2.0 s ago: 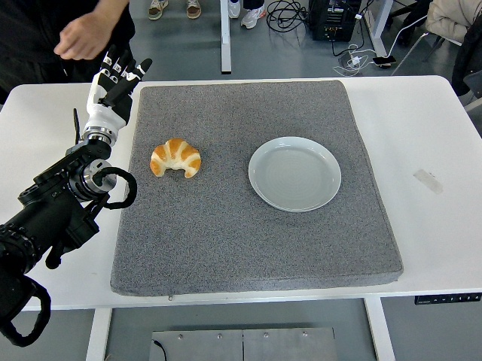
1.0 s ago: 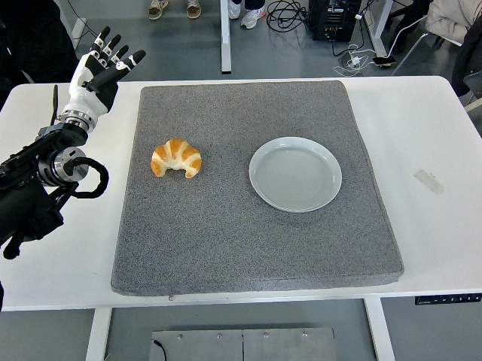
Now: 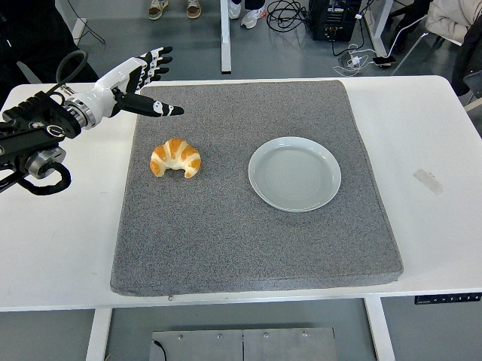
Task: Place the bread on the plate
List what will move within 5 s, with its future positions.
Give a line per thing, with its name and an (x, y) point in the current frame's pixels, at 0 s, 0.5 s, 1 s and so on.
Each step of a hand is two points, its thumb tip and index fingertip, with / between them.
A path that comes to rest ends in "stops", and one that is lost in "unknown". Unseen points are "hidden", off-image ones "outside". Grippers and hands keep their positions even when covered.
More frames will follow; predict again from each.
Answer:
croissant bread: (175, 157) (175, 157) (175, 157) (175, 157) (175, 157) (176, 157) (177, 155) (181, 157) (180, 154) (171, 118) (174, 82)
white and black robot hand: (183, 111)/(168, 70) (182, 141)/(186, 80) (160, 156)/(179, 89) (168, 165)/(191, 103) (174, 171)/(198, 110) (178, 173)/(201, 116) (178, 171)/(200, 122) (183, 172)/(205, 137) (183, 167)/(202, 143) (174, 130)/(193, 108) (179, 95)/(198, 71)

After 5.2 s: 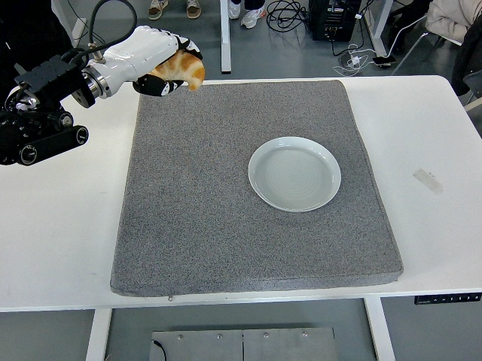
croissant bread: (177, 68) (225, 80) (266, 114) (275, 136) (274, 154) (270, 170) (266, 171) (266, 170) (268, 170) (268, 175) (267, 176)
white and black robot hand: (182, 83)/(202, 58) (229, 94)/(252, 70) (267, 127)/(293, 105) (274, 147)/(300, 128) (273, 164)/(299, 146) (269, 179)/(294, 163) (264, 181)/(289, 165) (264, 183)/(295, 154) (264, 186)/(302, 140) (269, 186)/(312, 135) (306, 151)/(342, 80)

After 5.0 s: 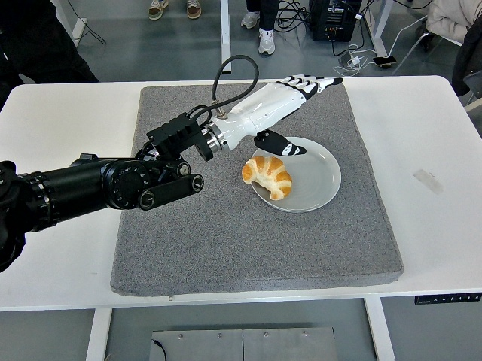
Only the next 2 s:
white and black robot hand: (306, 151)/(342, 80) (265, 71)/(249, 5) (214, 39)/(174, 18) (179, 40)/(152, 38) (154, 40)/(131, 36)
human hand: outside outside outside (132, 72)/(136, 85) (245, 107)/(255, 122)

